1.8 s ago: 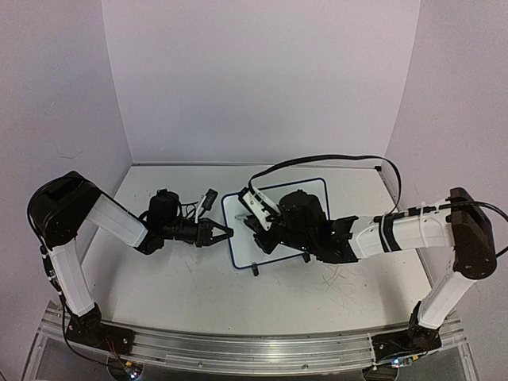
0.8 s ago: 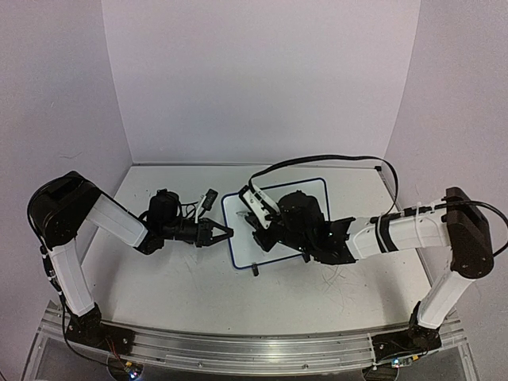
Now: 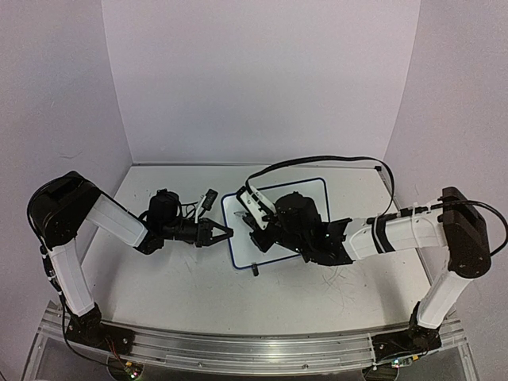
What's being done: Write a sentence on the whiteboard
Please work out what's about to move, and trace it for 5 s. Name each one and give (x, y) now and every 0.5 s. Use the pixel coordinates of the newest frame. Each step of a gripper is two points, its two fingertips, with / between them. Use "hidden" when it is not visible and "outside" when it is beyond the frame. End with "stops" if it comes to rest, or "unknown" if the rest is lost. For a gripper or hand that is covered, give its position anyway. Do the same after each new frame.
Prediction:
whiteboard marker: (247, 219) (247, 219) (247, 219) (247, 224) (248, 232) (252, 230) (250, 225) (248, 223) stops
right gripper: (243, 218)/(246, 214) (243, 218)/(246, 214) (243, 218)/(246, 214) (243, 224)/(246, 220) (244, 231)/(247, 227) (249, 230)/(252, 225) (247, 225)/(250, 221) (244, 222)/(247, 218) stops

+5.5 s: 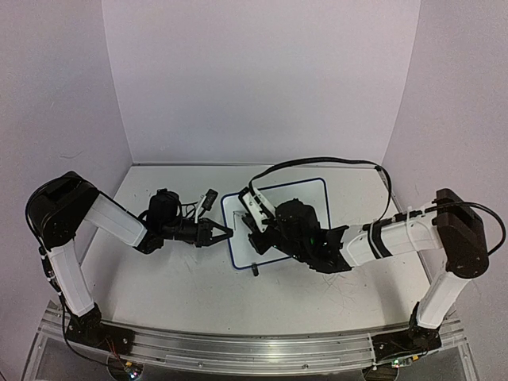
whiteboard marker: (245, 219) (247, 219) (250, 219) (252, 219) (250, 225) (246, 232) (247, 231) (248, 230) (251, 230) (253, 232) (253, 234)
right gripper: (242, 218)/(245, 214) (244, 218)/(247, 214) (246, 218)/(250, 214) (248, 218)/(252, 214) (246, 224)/(250, 220) (243, 230)/(247, 226) (243, 230)/(247, 226) (245, 228)/(249, 224) (248, 229)/(252, 225) (249, 231)/(253, 227) (250, 233)/(254, 229)

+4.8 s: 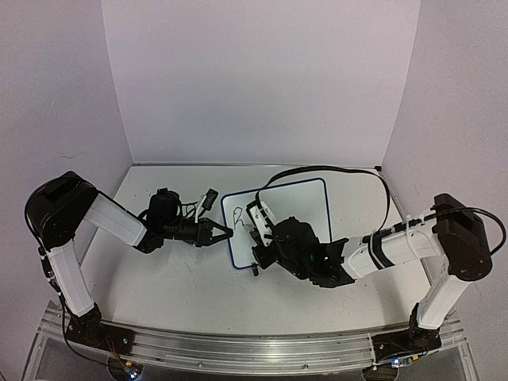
whiteboard marker: (253, 233) (253, 236) (261, 225) (261, 218) (259, 225) (259, 228) (258, 231) (259, 228) (256, 223) stops
right gripper: (249, 233)/(253, 229) (250, 234)/(254, 230) (258, 224)/(262, 219) (258, 218)/(262, 213) (255, 225)/(259, 220) (255, 228)/(259, 223) (255, 231)/(258, 226) (256, 228)/(260, 223) (254, 223)/(258, 218) stops

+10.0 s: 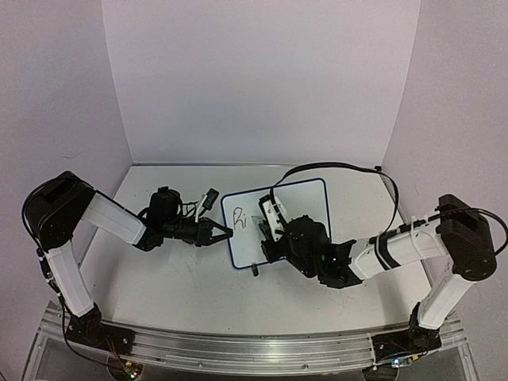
whiteboard marker: (261, 225) (259, 224) (258, 226) (258, 227) (261, 229) (263, 230) (262, 231) (260, 234) (257, 237) (271, 225) (271, 224)
right gripper: (258, 225)/(262, 221) (256, 224)/(260, 220) (256, 226)/(260, 221) (256, 226)/(260, 222) (259, 228)/(263, 224) (260, 229)/(264, 224) (260, 230)/(264, 226) (257, 233)/(261, 229) (255, 236)/(259, 232) (268, 224)/(272, 220) (268, 224)/(272, 219)

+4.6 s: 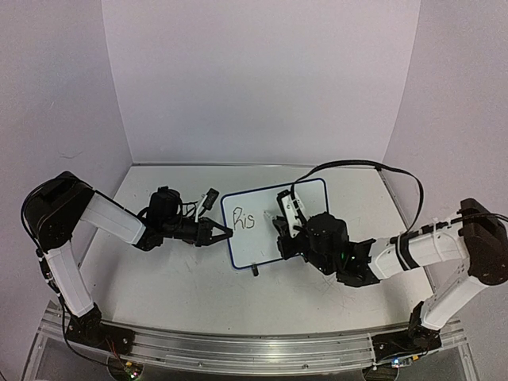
whiteboard marker: (275, 221) (270, 225) (266, 227) (267, 226) (269, 224) (267, 224) (265, 224) (264, 226) (265, 231) (269, 233) (281, 221)
right gripper: (272, 221)/(276, 217) (267, 225)/(271, 220) (264, 227)/(268, 222) (264, 226)/(268, 221) (266, 224)/(270, 220) (265, 224)/(269, 220) (263, 224)/(267, 220) (262, 226)/(266, 222) (263, 230)/(267, 226) (267, 232)/(271, 228) (277, 221)/(282, 216)

